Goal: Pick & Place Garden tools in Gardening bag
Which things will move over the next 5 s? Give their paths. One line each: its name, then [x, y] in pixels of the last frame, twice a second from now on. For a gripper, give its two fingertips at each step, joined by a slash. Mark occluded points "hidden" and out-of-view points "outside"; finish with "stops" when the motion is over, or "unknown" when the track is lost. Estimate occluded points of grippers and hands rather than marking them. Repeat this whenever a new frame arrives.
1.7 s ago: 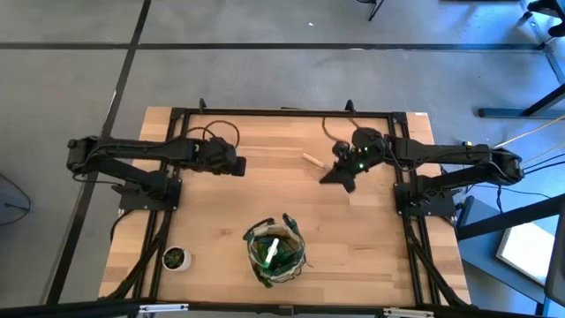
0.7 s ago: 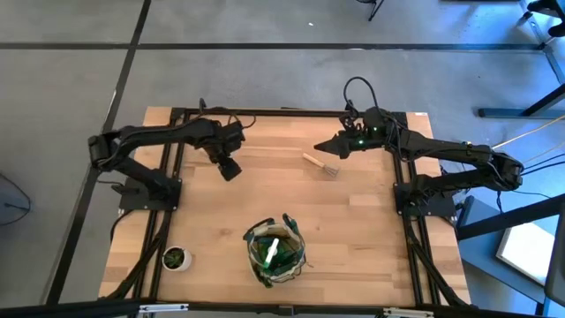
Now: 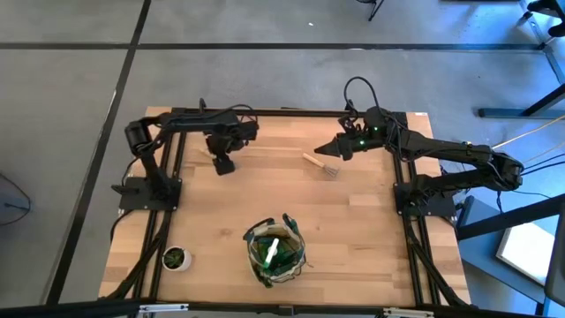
wooden-handled metal trowel: [218, 158] [218, 158] [218, 159] [218, 161] [218, 163] [242, 147] [272, 152] [286, 170] [268, 179] [254, 185] [260, 180]
robot's left gripper: [211, 155]/[214, 164] [220, 149]/[220, 158] [215, 155]/[215, 164] [214, 158]/[214, 167] [215, 165]/[216, 167] [241, 152]/[242, 154] [275, 159]/[274, 161] [288, 177]/[286, 179] [269, 186]/[269, 188] [253, 185]/[253, 187] [256, 181]/[257, 184]
robot's right gripper: [314, 151]/[314, 151] [315, 154]/[315, 154] [315, 154]/[315, 154] [315, 154]/[315, 154] [315, 153]/[315, 153] [315, 153]/[315, 153] [322, 141]/[321, 140] [332, 132]/[326, 130] [324, 150]/[326, 151] [313, 157]/[317, 159] [290, 165]/[296, 168]

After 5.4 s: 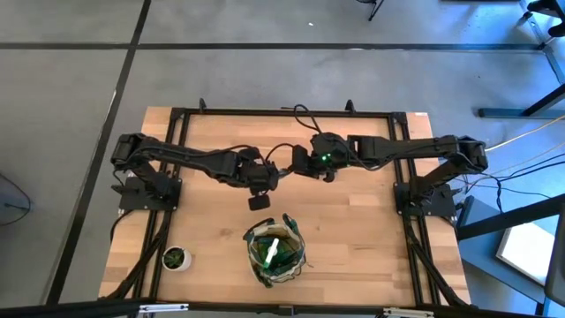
wooden-handled metal trowel: [271, 178] [271, 179] [276, 175] [277, 178] [278, 178] [279, 178] [282, 178] [287, 182] [291, 200] [295, 216] [284, 228]
robot's left gripper: [265, 178]/[266, 181] [267, 179]/[268, 182] [272, 175]/[272, 178] [275, 177]/[275, 180] [276, 177]/[276, 180] [278, 176]/[278, 179] [275, 176]/[275, 182] [261, 169]/[263, 178] [249, 166]/[252, 175] [242, 170]/[245, 179] [230, 186]/[232, 194]
robot's right gripper: [288, 169]/[294, 172] [288, 169]/[294, 172] [288, 168]/[294, 171] [287, 168]/[293, 171] [287, 168]/[293, 171] [289, 171]/[291, 172] [292, 176]/[292, 176] [295, 184]/[295, 184] [301, 193]/[301, 193] [312, 211]/[312, 211] [294, 230]/[294, 230]

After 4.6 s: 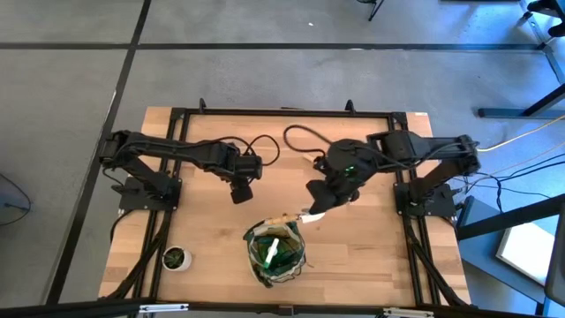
wooden-handled metal trowel: [296, 218] [282, 229] [263, 223] [251, 209] [265, 199] [281, 192] [285, 186] [286, 171] [261, 138] [251, 126] [247, 132]
robot's left gripper: [240, 172]/[244, 181] [228, 189]/[230, 197] [234, 201]/[237, 209] [230, 196]/[234, 204] [232, 195]/[235, 201] [232, 189]/[235, 194] [224, 165]/[227, 170] [239, 155]/[241, 162] [255, 150]/[258, 155] [257, 144]/[260, 150] [254, 135]/[258, 140]
robot's right gripper: [311, 213]/[311, 213] [293, 232]/[293, 232] [278, 217]/[278, 217] [267, 212]/[267, 212] [281, 193]/[281, 193] [302, 203]/[302, 203] [306, 209]/[306, 209] [300, 176]/[300, 176] [271, 139]/[271, 139] [261, 131]/[261, 131] [256, 140]/[256, 140]

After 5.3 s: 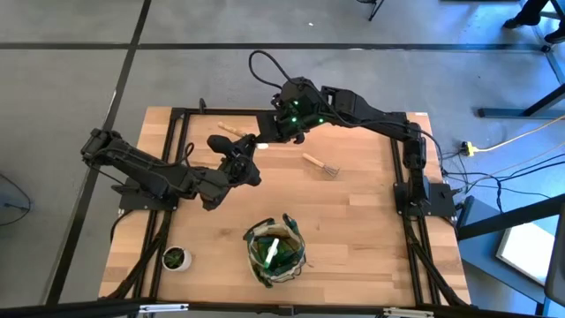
wooden-handled metal trowel: [244, 135] [244, 135] [247, 138] [244, 145] [245, 168] [255, 206] [249, 249] [233, 292] [227, 294] [239, 267] [240, 245]
robot's left gripper: [253, 135]/[256, 140] [255, 136]/[256, 137] [254, 139]/[254, 139] [250, 145]/[250, 145] [243, 160]/[243, 160] [261, 202]/[261, 202] [247, 236]/[247, 236] [232, 302]/[232, 302] [227, 287]/[227, 287] [242, 264]/[242, 264] [240, 234]/[240, 234]
robot's right gripper: [256, 141]/[256, 141] [255, 139]/[255, 139] [252, 138]/[255, 139] [250, 128]/[257, 129] [290, 149]/[294, 140] [312, 209]/[311, 192] [350, 261]/[335, 241] [321, 282]/[311, 260] [298, 270]/[295, 248] [294, 263]/[294, 242] [290, 263]/[291, 243]

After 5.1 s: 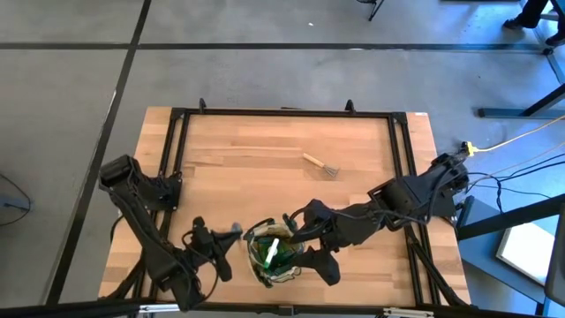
wooden-handled metal trowel: [239, 241] [243, 238] [252, 238] [254, 231] [256, 231] [257, 231] [257, 234] [256, 234] [254, 236] [253, 240] [254, 245]
robot's left gripper: [240, 233]/[240, 233] [242, 228]/[242, 228] [251, 230]/[251, 230] [254, 223]/[254, 223] [255, 222]/[255, 222] [257, 222]/[257, 222] [258, 228]/[258, 228] [255, 231]/[255, 231] [254, 235]/[254, 235] [250, 236]/[253, 239] [246, 232]/[254, 242]
robot's right gripper: [289, 264]/[289, 244] [285, 267]/[286, 246] [285, 267]/[286, 246] [284, 267]/[285, 247] [282, 268]/[283, 248] [278, 268]/[281, 248] [277, 266]/[280, 247] stops

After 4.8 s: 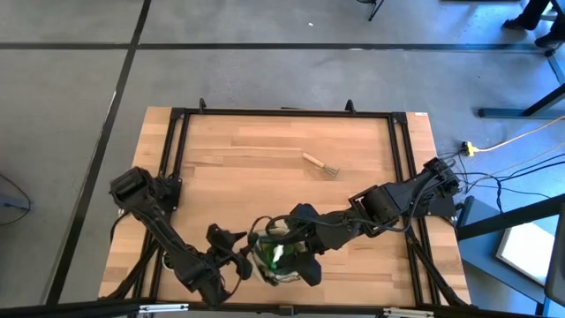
robot's left gripper: [247, 234]/[255, 242] [243, 232]/[251, 242] [235, 215]/[242, 225] [244, 187]/[254, 194] [253, 164]/[264, 169] [286, 142]/[296, 147] [290, 133]/[298, 137] [289, 126]/[296, 131] [287, 130]/[293, 136] [289, 135]/[293, 141] [298, 130]/[301, 135]
robot's right gripper: [276, 264]/[279, 244] [279, 263]/[282, 243] [300, 296]/[299, 271] [316, 287]/[313, 268] [329, 241]/[326, 231] [346, 202]/[342, 194] [332, 173]/[334, 169] [324, 146]/[327, 145] [324, 143]/[327, 139] [325, 158]/[329, 156] [325, 170]/[328, 166]

